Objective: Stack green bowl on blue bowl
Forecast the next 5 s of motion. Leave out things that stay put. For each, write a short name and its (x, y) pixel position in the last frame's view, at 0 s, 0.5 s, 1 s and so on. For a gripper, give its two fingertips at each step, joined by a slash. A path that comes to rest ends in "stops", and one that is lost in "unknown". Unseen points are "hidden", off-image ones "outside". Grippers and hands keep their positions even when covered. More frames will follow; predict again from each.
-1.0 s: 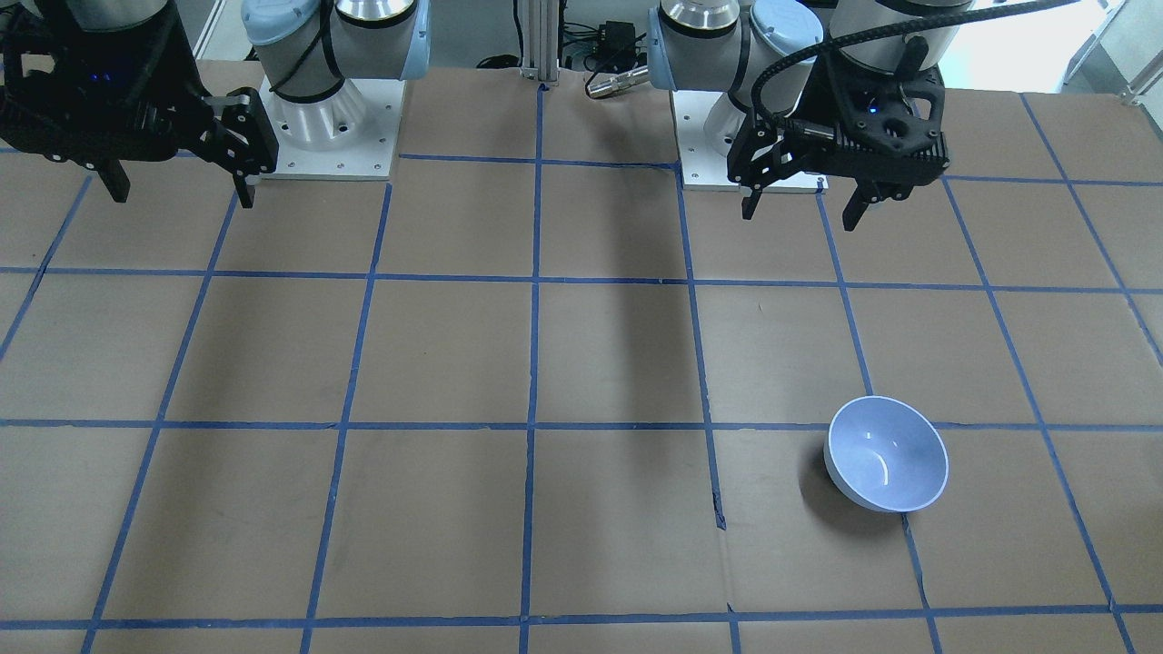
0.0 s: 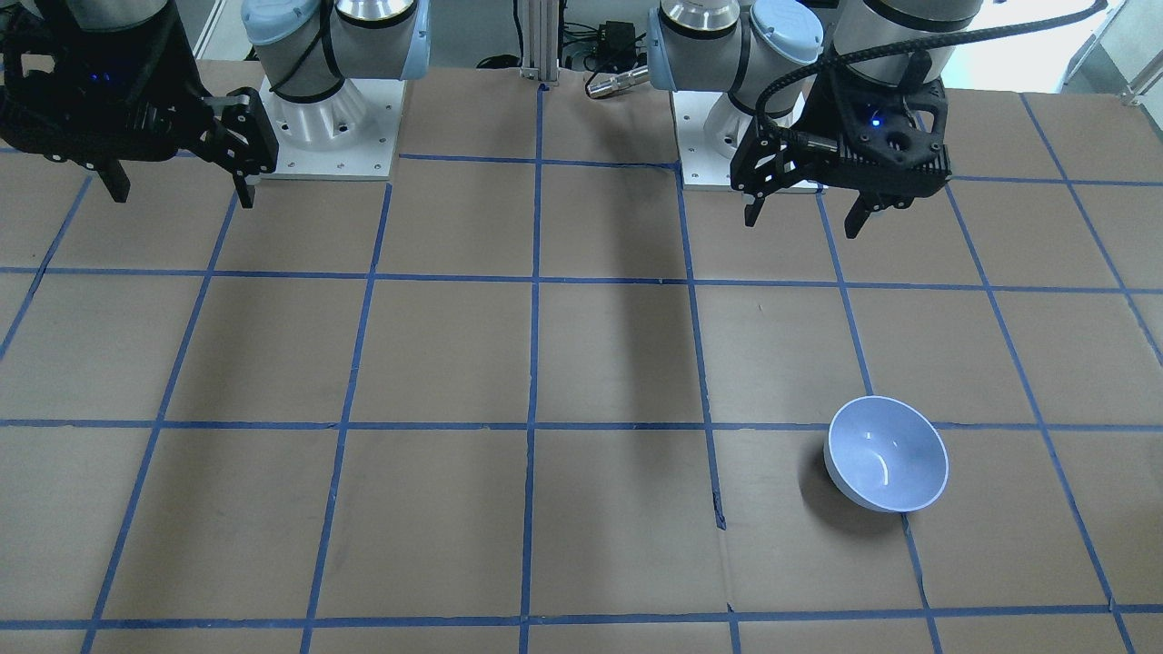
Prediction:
robot's left gripper: (843, 231)/(752, 220) (888, 242)/(796, 230) (1004, 288)/(916, 263) (1116, 327)/(1036, 287) outside/(1136, 307) outside outside outside outside outside outside

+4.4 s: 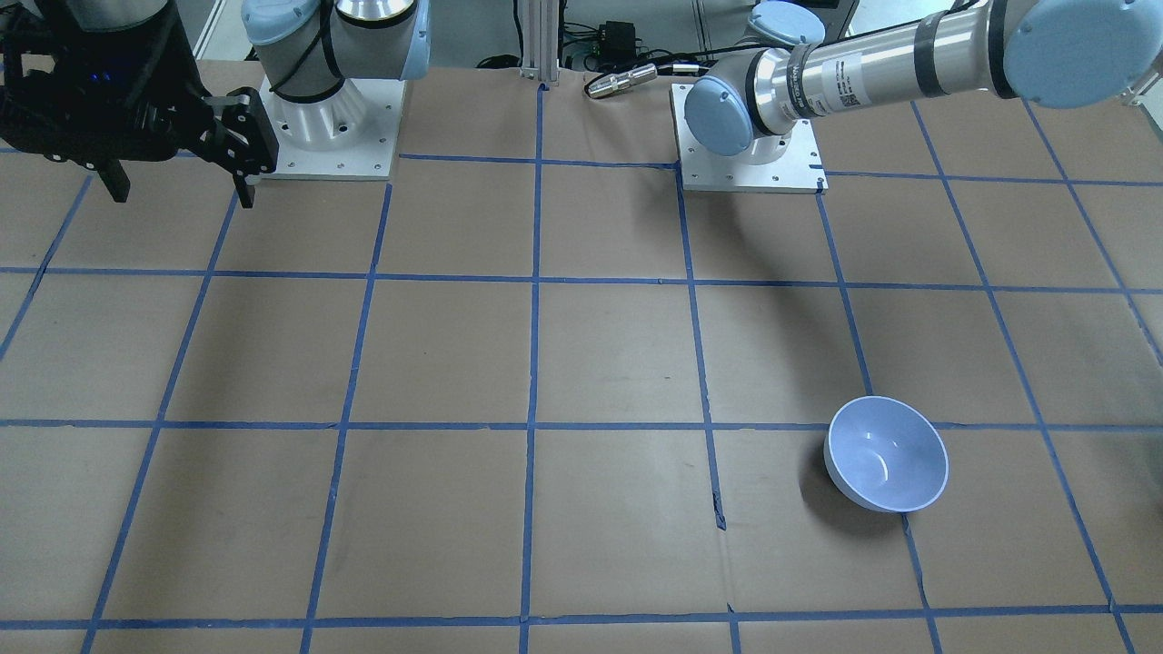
green bowl: hidden hidden hidden hidden hidden hidden (999, 447) (952, 448) (906, 449) (892, 449) (892, 449)
robot's left gripper: outside outside outside outside outside (1080, 415)/(1079, 411) (950, 378)/(949, 375) (898, 384)/(897, 382) (890, 393)/(885, 381) (912, 403)/(885, 348) (883, 376)/(846, 320)

